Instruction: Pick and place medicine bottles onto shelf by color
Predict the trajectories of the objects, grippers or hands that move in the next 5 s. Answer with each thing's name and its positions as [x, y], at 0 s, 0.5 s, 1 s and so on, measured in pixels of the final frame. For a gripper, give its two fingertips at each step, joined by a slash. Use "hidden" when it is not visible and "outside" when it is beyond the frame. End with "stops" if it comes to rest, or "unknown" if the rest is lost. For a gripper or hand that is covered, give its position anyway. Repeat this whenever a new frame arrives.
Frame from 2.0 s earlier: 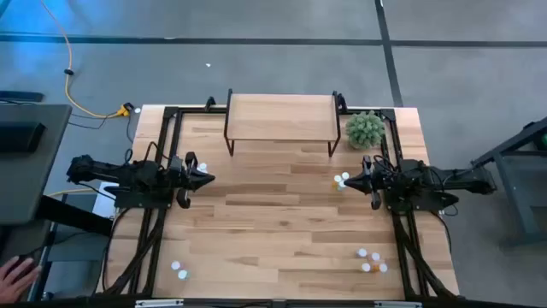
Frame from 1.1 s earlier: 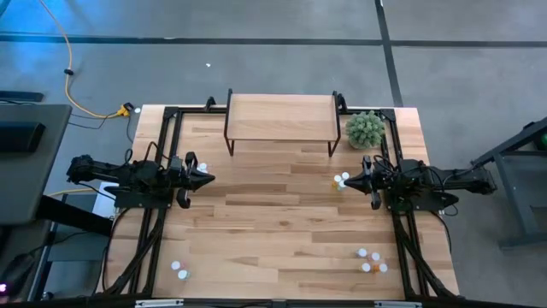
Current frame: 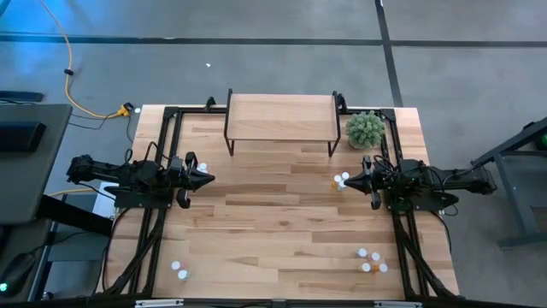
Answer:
robot's left gripper: [214, 179]/[214, 179] [214, 179]/[214, 179] [214, 179]/[214, 179] [214, 179]/[214, 179] [214, 179]/[214, 179] [214, 179]/[214, 179] [214, 179]/[214, 179] [212, 173]/[212, 173] [190, 145]/[190, 145] [209, 144]/[209, 145] [212, 143]/[213, 148]
robot's right gripper: [343, 184]/[343, 184] [343, 184]/[343, 184] [343, 184]/[343, 184] [343, 184]/[343, 184] [343, 184]/[343, 184] [343, 181]/[343, 181] [355, 161]/[355, 161] [357, 147]/[357, 147] [348, 140]/[348, 140] [341, 146]/[341, 146] [341, 170]/[347, 167]

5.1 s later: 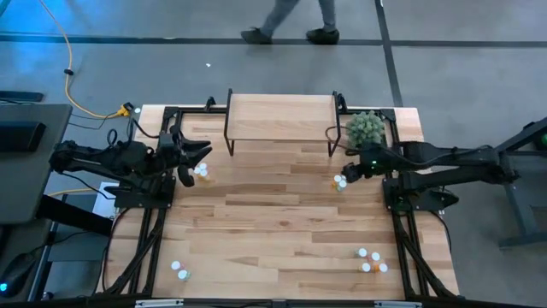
robot's right gripper: [341, 173]/[349, 170] [345, 170]/[356, 171] [346, 171]/[356, 176] [341, 172]/[351, 177] [341, 173]/[350, 178] [342, 175]/[349, 178] [342, 175]/[349, 179] [343, 176]/[348, 179] [353, 158]/[358, 160] [339, 124]/[344, 123] [323, 128]/[330, 126]

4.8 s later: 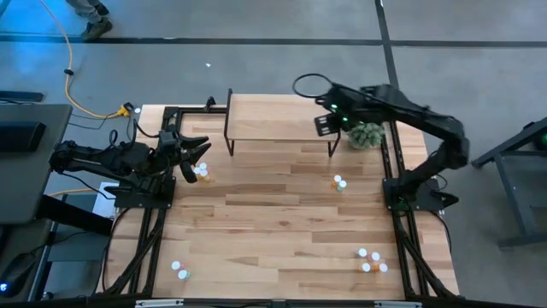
yellow medicine bottle with white cap: hidden hidden [330, 123] [327, 122] [327, 121] [328, 115] [329, 108] stops
robot's right gripper: [328, 125]/[335, 124] [325, 126]/[331, 125] [326, 123]/[332, 122] [323, 122]/[329, 121] [324, 121]/[330, 120] [326, 111]/[332, 110] [326, 108]/[332, 108] [326, 107]/[332, 107] [327, 106]/[333, 106] stops

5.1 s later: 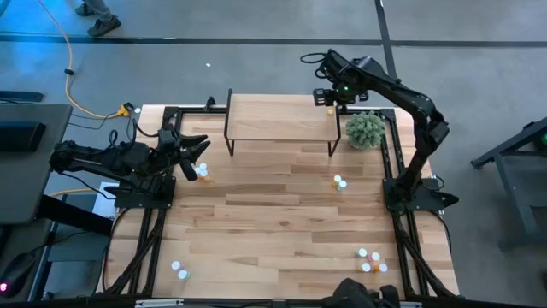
robot's left gripper: [209, 137]/[211, 142] [208, 137]/[211, 141] [209, 137]/[211, 142] [211, 141]/[213, 146] [213, 147]/[214, 152] [213, 148]/[214, 153] [213, 148]/[214, 153] [213, 149]/[214, 152] stops
robot's right gripper: [328, 104]/[338, 104] [330, 100]/[339, 100] [335, 121]/[342, 116] [315, 165]/[316, 158] [314, 168]/[314, 159] [314, 167]/[314, 159] [330, 198]/[329, 191] [361, 259]/[368, 255] [366, 273]/[377, 271] [363, 272]/[373, 271] [362, 268]/[372, 267]

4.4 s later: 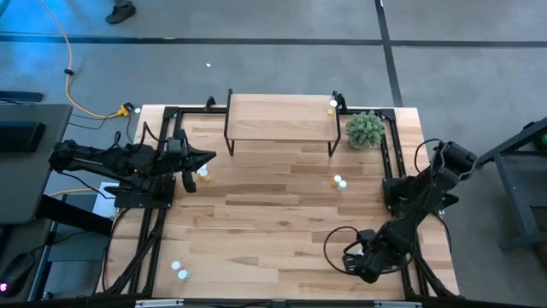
robot's right gripper: [363, 272]/[373, 271] [363, 266]/[373, 265] [362, 267]/[373, 266] [360, 269]/[370, 268] [361, 271]/[371, 270] [361, 274]/[367, 273] [337, 265]/[341, 262] [313, 164]/[317, 160] [325, 123]/[330, 121] [326, 114]/[331, 113] [345, 120]/[350, 119]

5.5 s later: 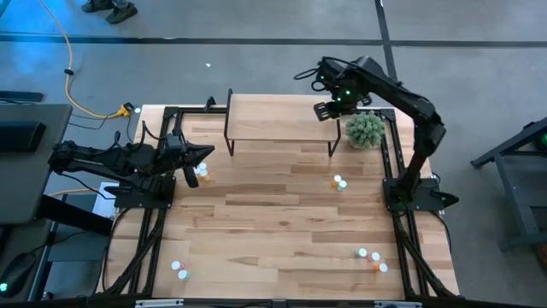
yellow medicine bottle with white cap: [334, 118] [332, 116] [330, 116] [330, 116] [330, 116] [330, 116] [331, 115] [332, 115] [330, 115] [307, 138] [294, 158]
robot's left gripper: [215, 148]/[215, 148] [215, 148]/[215, 148] [215, 148]/[215, 148] [215, 148]/[215, 148] [215, 148]/[215, 148] [215, 148]/[215, 148] [215, 148]/[215, 148] [215, 148]/[215, 148] [216, 148]/[216, 148] [230, 152]/[230, 152] [262, 161]/[262, 161]
robot's right gripper: [333, 118]/[338, 116] [333, 117]/[339, 116] [333, 117]/[338, 116] [332, 117]/[339, 115] [332, 117]/[339, 115] [333, 116]/[340, 114] [332, 118]/[339, 116] [333, 116]/[339, 114] [330, 113]/[336, 110] [315, 137]/[318, 134] [295, 167]/[297, 161]

